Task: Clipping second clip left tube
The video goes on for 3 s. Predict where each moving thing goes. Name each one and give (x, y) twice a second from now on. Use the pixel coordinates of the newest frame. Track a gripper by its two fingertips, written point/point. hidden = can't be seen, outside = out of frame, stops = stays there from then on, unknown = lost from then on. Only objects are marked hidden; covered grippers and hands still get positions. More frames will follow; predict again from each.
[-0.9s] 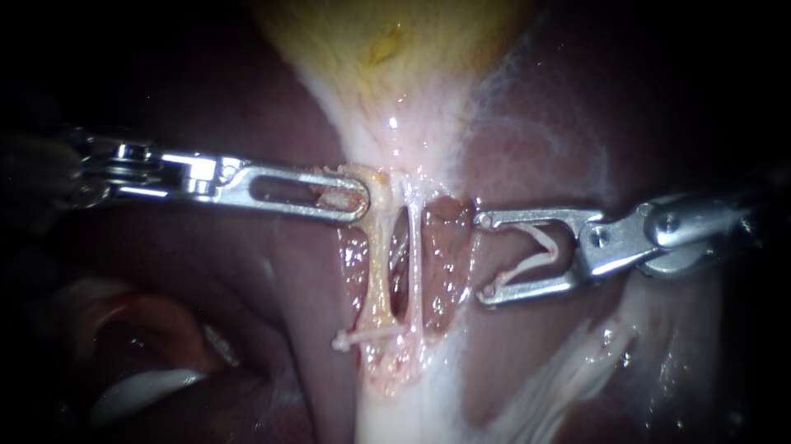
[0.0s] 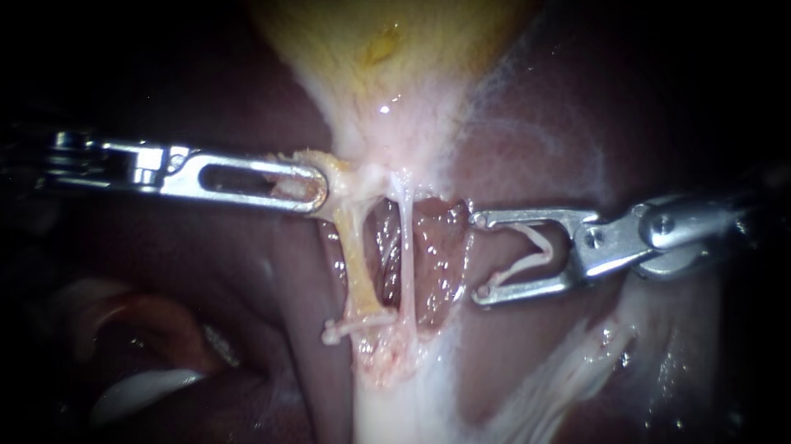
white surgical clip: (520, 257) (478, 274) (436, 291) (391, 307) (367, 320) (355, 322) (347, 317)
right gripper: (472, 220)/(475, 296) (436, 237)/(435, 312) (401, 254)/(396, 328) (363, 273)/(353, 344) (326, 294)/(326, 357) (312, 297)/(314, 354) (304, 310)/(305, 333)

